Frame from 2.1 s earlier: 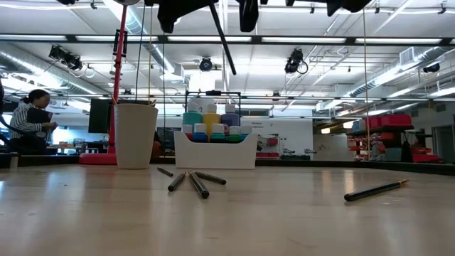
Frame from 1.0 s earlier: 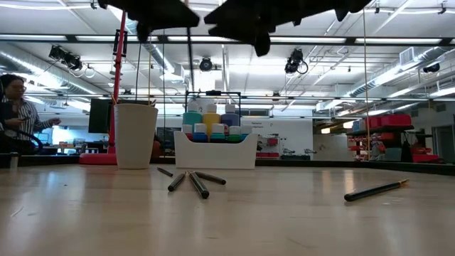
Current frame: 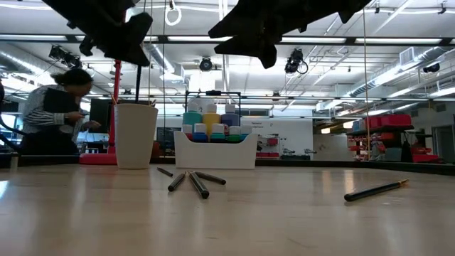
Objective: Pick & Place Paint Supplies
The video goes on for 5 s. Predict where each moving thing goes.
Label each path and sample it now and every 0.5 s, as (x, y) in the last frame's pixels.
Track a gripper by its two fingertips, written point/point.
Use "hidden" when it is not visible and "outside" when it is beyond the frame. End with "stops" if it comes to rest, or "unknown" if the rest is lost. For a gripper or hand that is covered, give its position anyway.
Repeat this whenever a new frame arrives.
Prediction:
black paintbrush with orange bristles: (139, 82) (130, 124) stops
robot's left gripper: (147, 63)/(149, 62) (148, 74)/(153, 73) (176, 26)/(184, 16) outside outside (199, 48)/(204, 29) (179, 75)/(187, 56) (178, 77)/(186, 58) stops
robot's right gripper: (210, 34)/(215, 49) (210, 34)/(215, 49) (210, 33)/(215, 49) (210, 33)/(215, 49) (209, 33)/(215, 48) (209, 32)/(215, 48) (209, 32)/(215, 48) (209, 32)/(215, 48) (211, 23)/(213, 40) (290, 57)/(289, 76) (410, 119)/(384, 127)

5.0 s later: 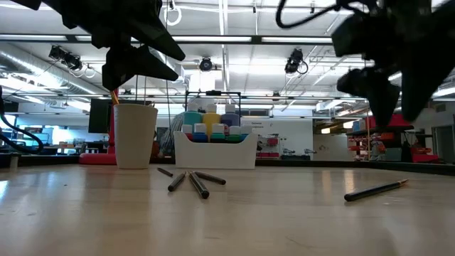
black paintbrush with brown bristles: (377, 190) (377, 190) (364, 187) hidden hidden hidden hidden (181, 25) (181, 39) (171, 43) (157, 47)
robot's left gripper: (177, 77)/(183, 58) (178, 75)/(184, 56) (179, 73)/(184, 55) (183, 69)/(187, 51) (197, 48)/(204, 27) (205, 20)/outside (208, 20)/outside (215, 10)/outside (212, 22)/(212, 19) (199, 35)/(200, 33) (166, 22)/(167, 22)
robot's right gripper: (410, 119)/(384, 127) (424, 181)/(387, 176) (417, 190)/(404, 188) (374, 156)/(373, 156) (275, 26)/(275, 25) (233, 0)/outside outside outside (216, 5)/outside (237, 30)/(238, 25) (236, 30)/(238, 28)

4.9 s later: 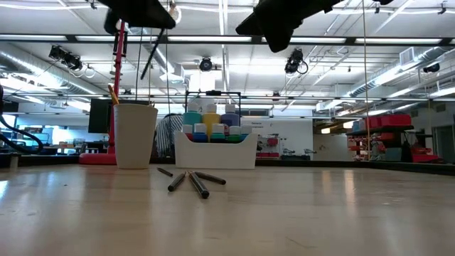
black paintbrush with brown bristles: (158, 42) (154, 68) (149, 94) (145, 118) (144, 129) stops
robot's left gripper: (174, 26)/(176, 24) (154, 51)/(156, 51) (160, 79)/(162, 79) (161, 82)/(167, 81) (172, 87)/(178, 84) (179, 88)/(182, 83) stops
robot's right gripper: (237, 30)/(239, 28) (221, 16)/(222, 14) outside (218, 14)/(219, 14) (220, 18)/(221, 17) (220, 18)/(221, 17) (220, 18)/(221, 17) (220, 17)/(221, 17) outside (222, 26)/(222, 30) (290, 98)/(289, 104)

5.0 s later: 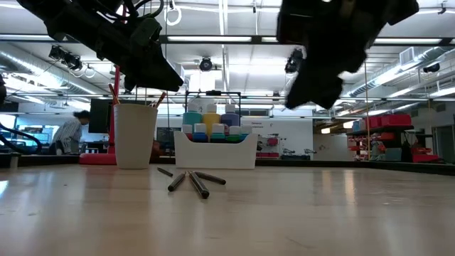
black paintbrush: hidden hidden hidden hidden hidden hidden (343, 13) (277, 10) (230, 4) (210, 3) (198, 2)
robot's left gripper: (178, 89)/(182, 83) (179, 88)/(182, 83) (187, 71)/(190, 67) (195, 54)/(197, 47) (195, 54)/(197, 47) (195, 54)/(197, 47) (195, 53)/(198, 43) (196, 45)/(197, 28) (196, 42)/(196, 22) (198, 36)/(198, 8) (202, 13)/outside
robot's right gripper: (290, 98)/(289, 104) outside outside outside outside outside (341, 45)/(341, 45) (272, 26)/(272, 26) outside (210, 6)/(210, 6) (205, 1)/(205, 1)

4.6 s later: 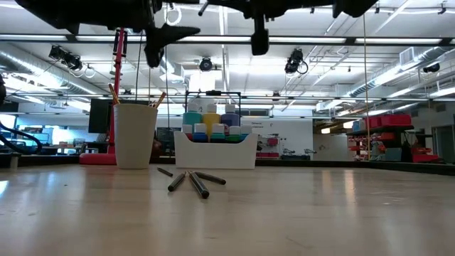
black paintbrush: (208, 3) (196, 2) (188, 3) (193, 12) (177, 28) (161, 43) (146, 60) (135, 78) (137, 99) (138, 119) (139, 132)
robot's left gripper: (199, 30)/(198, 2) (202, 11)/outside (202, 11)/outside (201, 19)/(200, 3) (200, 25)/(200, 22) (195, 23)/(195, 22) (160, 42)/(160, 41) (152, 77)/(153, 77) (161, 63)/(167, 61) (182, 35)/(183, 26) (189, 25)/(186, 10)
robot's right gripper: (208, 1)/(208, 1) outside (189, 3)/(189, 3) (188, 9)/(188, 9) (183, 12)/(183, 8) (206, 46)/(205, 43) (264, 110)/(263, 108) (264, 82)/(264, 82) (266, 70)/(266, 71) (268, 68)/(266, 73) (267, 65)/(265, 72)

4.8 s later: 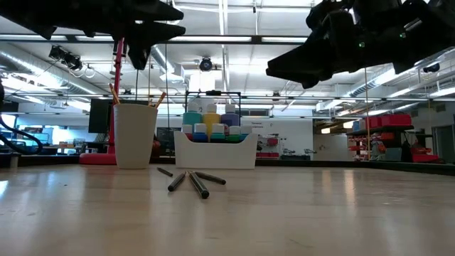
black paintbrush: (208, 177) (208, 177) (208, 177) (208, 177) (208, 177) (208, 177) (208, 176) (207, 177) (204, 177) (221, 175) (231, 171)
robot's left gripper: (184, 29)/(183, 15) (194, 35)/(192, 17) (225, 61)/(226, 43) (222, 83)/(225, 69) (234, 53)/(237, 39) outside outside outside outside outside outside
robot's right gripper: (267, 66)/(266, 72) (267, 65)/(265, 72) (268, 66)/(266, 73) (268, 65)/(266, 74) (244, 82)/(243, 90) (202, 157)/(211, 159) (205, 171)/(215, 170) (202, 145)/(212, 147) (191, 168)/(202, 170) (197, 184)/(206, 180) (198, 189)/(200, 188)

